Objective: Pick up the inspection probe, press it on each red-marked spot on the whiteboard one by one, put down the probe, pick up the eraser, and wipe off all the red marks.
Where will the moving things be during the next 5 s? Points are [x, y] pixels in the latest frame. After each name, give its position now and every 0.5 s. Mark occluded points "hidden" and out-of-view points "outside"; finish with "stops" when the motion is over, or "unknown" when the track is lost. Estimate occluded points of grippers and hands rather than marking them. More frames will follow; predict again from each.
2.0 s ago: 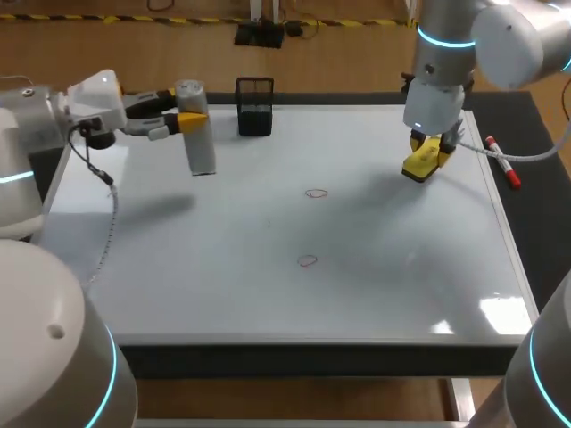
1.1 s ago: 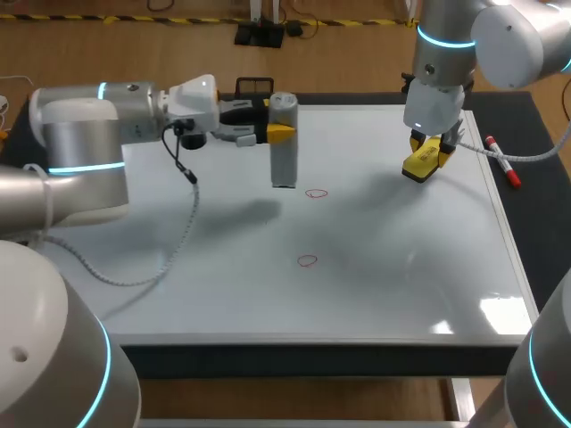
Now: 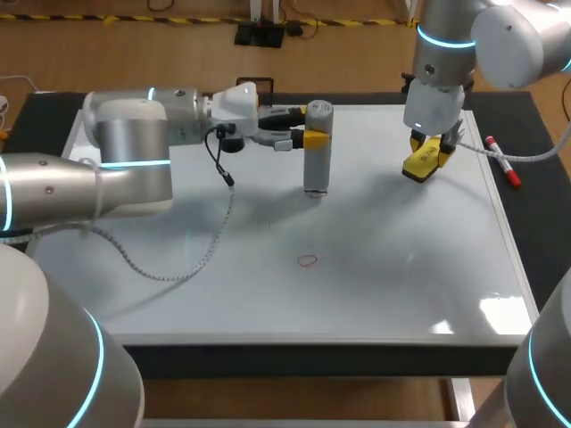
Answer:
gray cylindrical inspection probe: [318, 147] [317, 150] [316, 151] [315, 150] [304, 136] [260, 119] [207, 114] [178, 115] [173, 115] stops
yellow whiteboard eraser: [426, 159] [426, 159] [426, 159] [426, 159] [426, 159] [426, 159] [426, 159] [426, 159] [404, 160] [353, 173] [313, 183]
robot's left gripper: [320, 123] [320, 128] [319, 130] [319, 130] [311, 115] [263, 96] [206, 90] [172, 90] stops
robot's right gripper: [431, 157] [431, 157] [431, 157] [431, 157] [431, 157] [431, 157] [431, 157] [431, 157] [424, 156] [359, 168] [312, 179]

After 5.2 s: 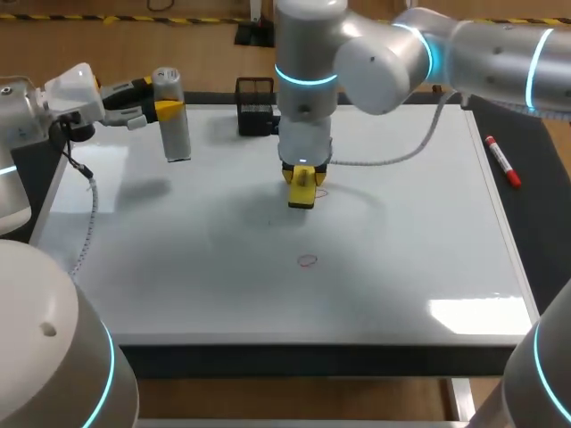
yellow whiteboard eraser: [303, 185] [299, 191] [301, 194] [311, 194] [326, 192] [346, 178] [377, 166] [368, 170] [331, 180] [312, 186] [315, 190]
robot's right gripper: [306, 180] [299, 185] [301, 189] [311, 189] [330, 187] [340, 173] [385, 158] [382, 160] [331, 174] [312, 180] [315, 185]

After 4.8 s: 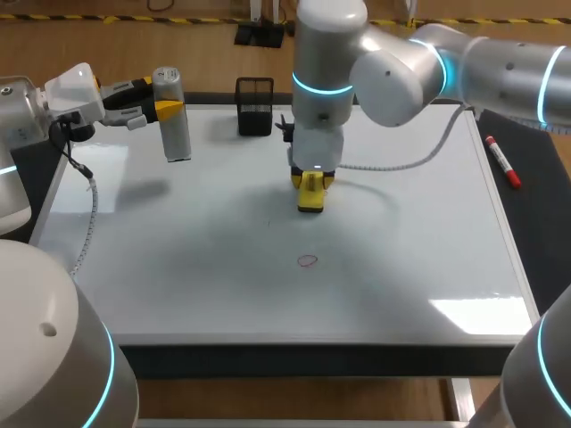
gray cylindrical inspection probe: [173, 115] [173, 115] [173, 115] [173, 115] [173, 115] [173, 115] [173, 115] [181, 120] [208, 140] [243, 165] [267, 186]
yellow whiteboard eraser: [311, 190] [319, 189] [336, 187] [350, 178] [383, 165] [417, 162] stops
robot's left gripper: [169, 91] [169, 91] [169, 91] [169, 91] [169, 91] [169, 91] [169, 91] [174, 95] [205, 118] [249, 146] [283, 170]
robot's right gripper: [312, 184] [321, 184] [339, 182] [349, 170] [389, 157] [421, 157] stops

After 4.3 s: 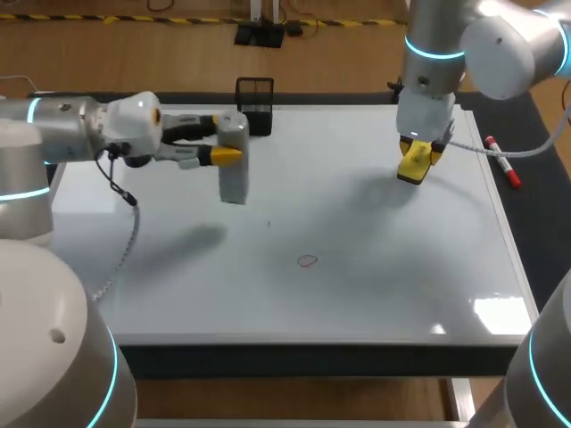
gray cylindrical inspection probe: [233, 157] [257, 177] [282, 198] [306, 218] [309, 222] [312, 225] [312, 225] [312, 226] [313, 226] [310, 208] [269, 169]
robot's left gripper: [231, 134] [271, 159] [292, 181] [309, 197] [315, 202] [316, 206] [315, 208] [316, 209] [317, 209] [314, 192] [271, 150]

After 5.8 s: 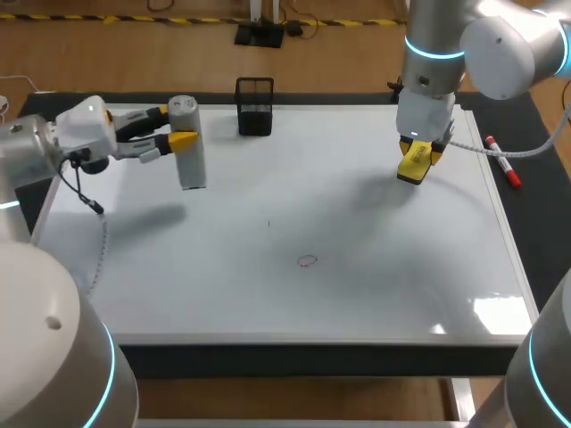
gray cylindrical inspection probe: [188, 143] [177, 146] stops
yellow whiteboard eraser: [417, 161] [417, 161] [399, 166] [356, 192] [317, 226] [292, 253] [290, 260] [294, 261] [312, 256] [326, 244] [332, 227]
robot's left gripper: [186, 121] [171, 124] stops
robot's right gripper: [421, 156] [421, 156] [406, 159] [360, 185] [319, 219] [294, 247] [288, 254] [293, 254] [315, 249] [324, 244] [334, 220]

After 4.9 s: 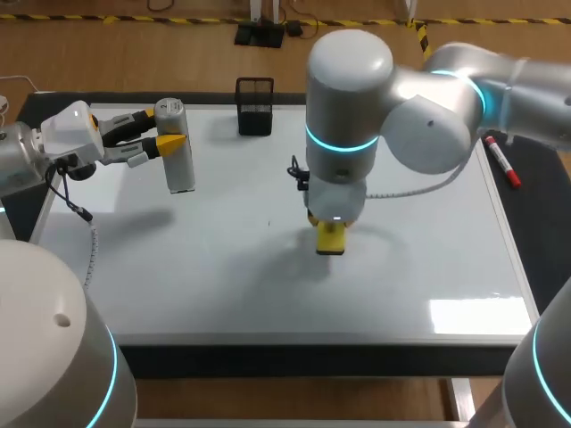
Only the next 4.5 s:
yellow whiteboard eraser: [331, 229] [335, 223] [335, 210] [329, 182] [322, 148] [319, 135] [317, 127] stops
robot's right gripper: [331, 223] [338, 214] [336, 211] [329, 175] [323, 143] [318, 127] stops

